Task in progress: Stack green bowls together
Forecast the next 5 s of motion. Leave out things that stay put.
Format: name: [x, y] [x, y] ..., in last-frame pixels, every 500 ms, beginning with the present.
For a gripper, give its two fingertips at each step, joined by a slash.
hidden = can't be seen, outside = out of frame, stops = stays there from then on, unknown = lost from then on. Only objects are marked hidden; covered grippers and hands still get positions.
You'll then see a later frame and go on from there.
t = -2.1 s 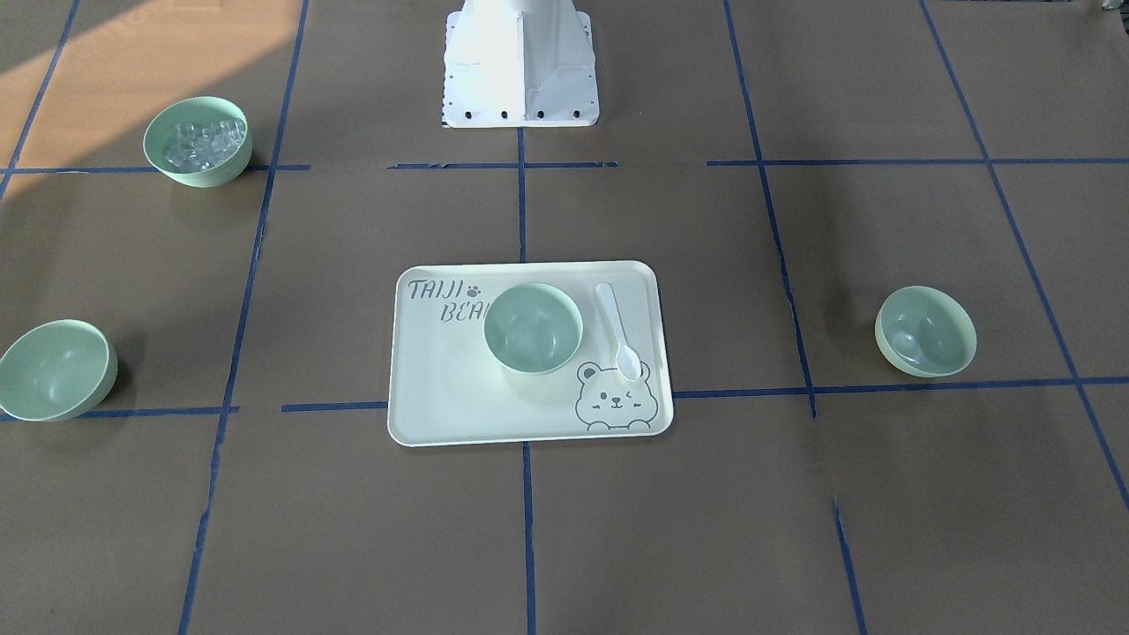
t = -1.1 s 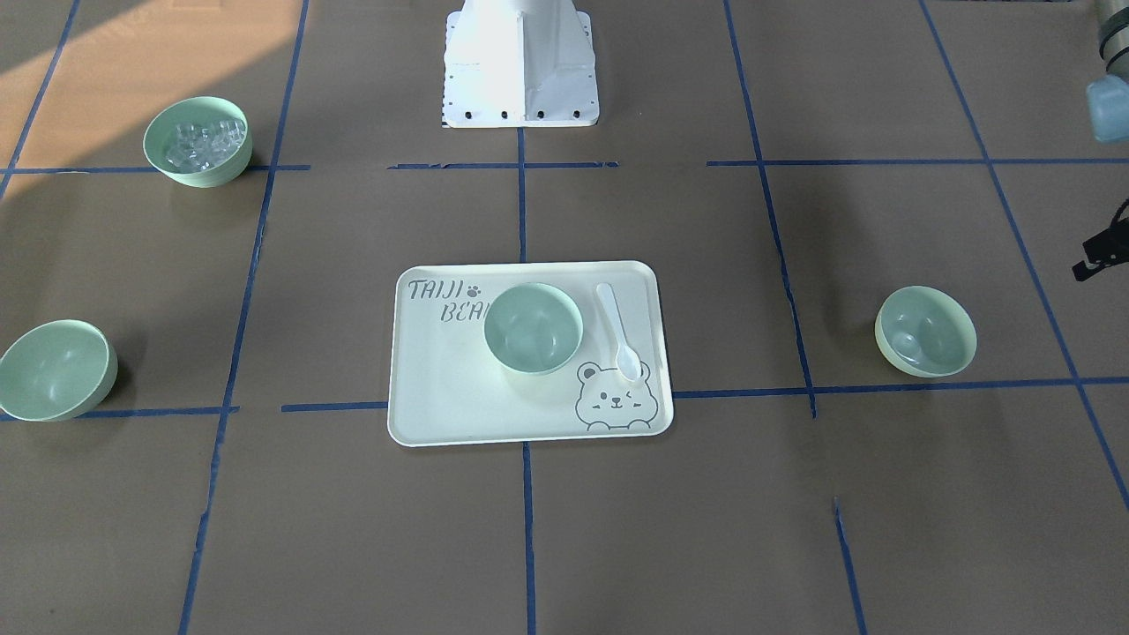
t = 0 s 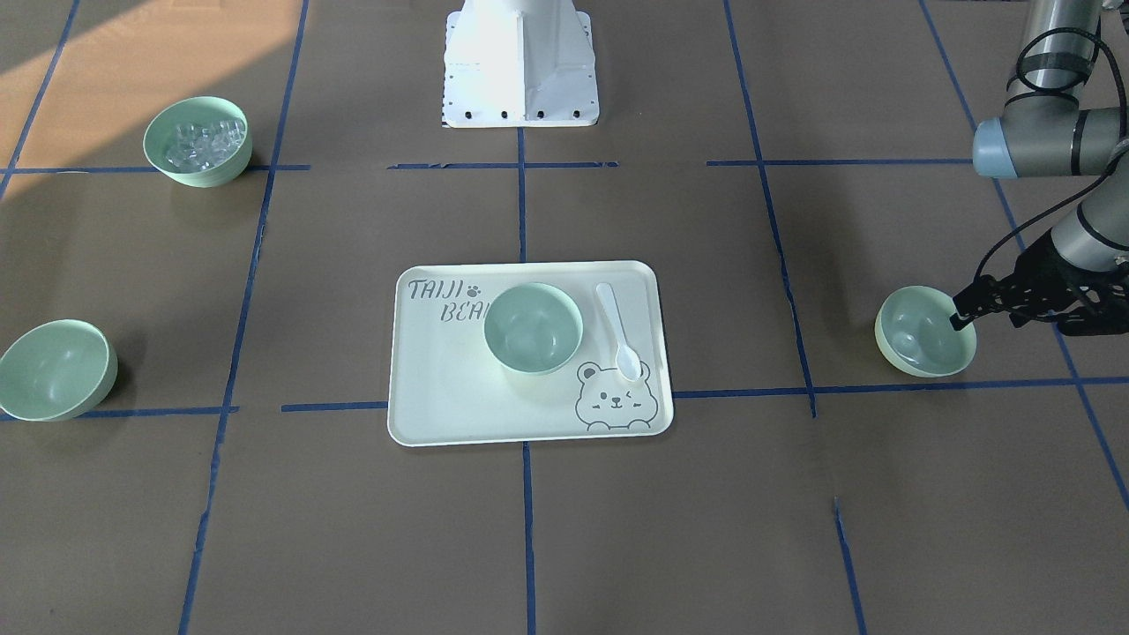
empty green bowl: [924, 332] [924, 329] [923, 327] [926, 329] [929, 334] [870, 343] [810, 350] [745, 339] [660, 322] [580, 306] [564, 312]
empty green bowl: [56, 370] [56, 370] [56, 370] [56, 370] [56, 370] [56, 370] [57, 370] [60, 366] [65, 371] [70, 380] [74, 385]
robot's left gripper: [1013, 323]/[957, 324] [992, 327]/[940, 329] [961, 330]/[945, 331] [963, 330]/[959, 330] [972, 330]/[968, 331] [933, 341]/[929, 342] [848, 335]/[845, 337] [785, 324]/[782, 326] [689, 303]/[686, 305] [611, 293]/[608, 294] [577, 290]/[574, 291]
robot's right gripper: outside outside outside outside outside outside [36, 364]/outside [33, 373]/[10, 377] [34, 381]/[31, 381] [36, 393]/[33, 394] [48, 401]/[45, 401]

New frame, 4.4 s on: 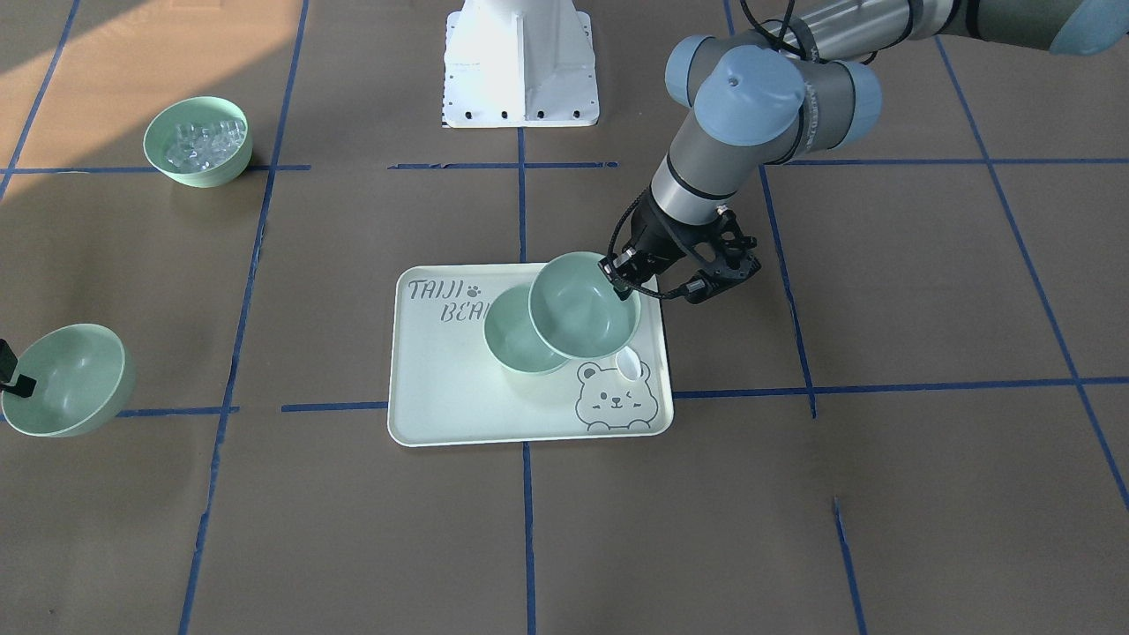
empty green bowl: [584, 305] [568, 311] [551, 316] [535, 322] stops
empty green bowl: [69, 379] [73, 384] [78, 388] [82, 393] [93, 396] [184, 379] [301, 355] [404, 330] [503, 305] [527, 308] [531, 317]
robot's left gripper: [625, 293]/[622, 294] [580, 289]/[577, 290] [574, 294]/[571, 295] [577, 300]/[572, 302] [604, 298]/[554, 314] [665, 305]/[606, 321] [781, 316]/[714, 330] [853, 325]/[782, 335] [939, 337]/[863, 344] [990, 340]/[911, 346] [998, 340]/[918, 347]
robot's right gripper: [34, 390]/[31, 390] [47, 401]/[44, 401] [49, 401]/[46, 401] [49, 401]/[46, 401] [54, 402]/[51, 403] [138, 395]/[135, 395] [267, 367]/[264, 367] [390, 334]/[386, 334] [468, 312]/[464, 313] [494, 319]/[490, 320] [498, 318]/[479, 320]

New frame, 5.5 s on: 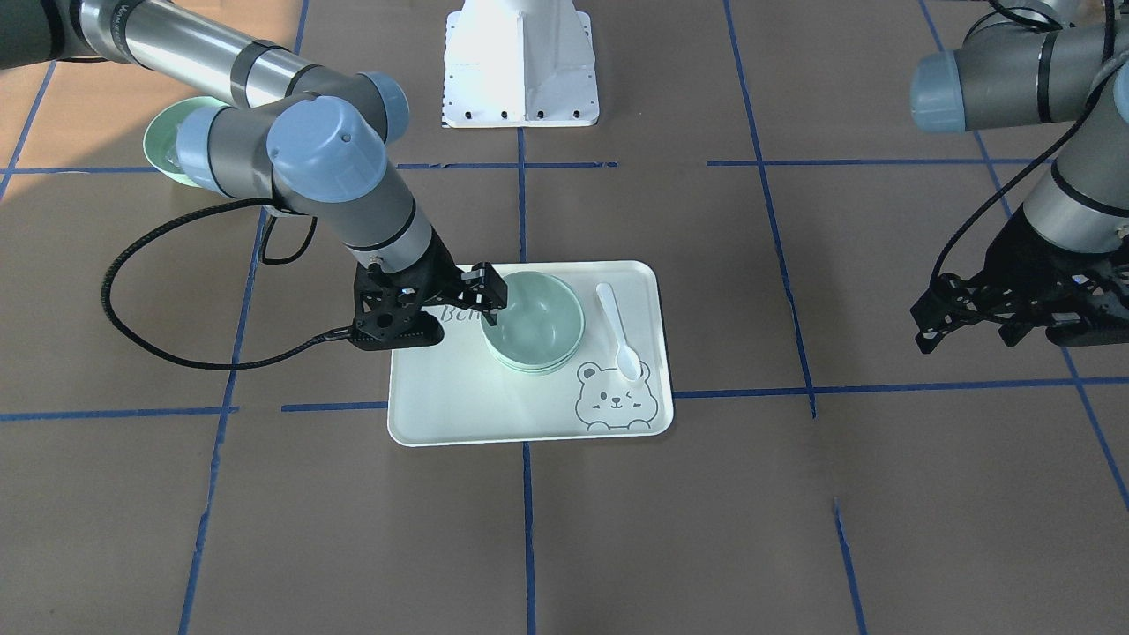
robot's left gripper: [1003, 340]/[925, 346] [1082, 329]/[1002, 329] outside/[1114, 299] outside outside outside outside stops
robot's right gripper: [491, 321]/[426, 328] [332, 323]/[259, 334] [105, 322]/[27, 344] outside outside outside outside outside outside stops

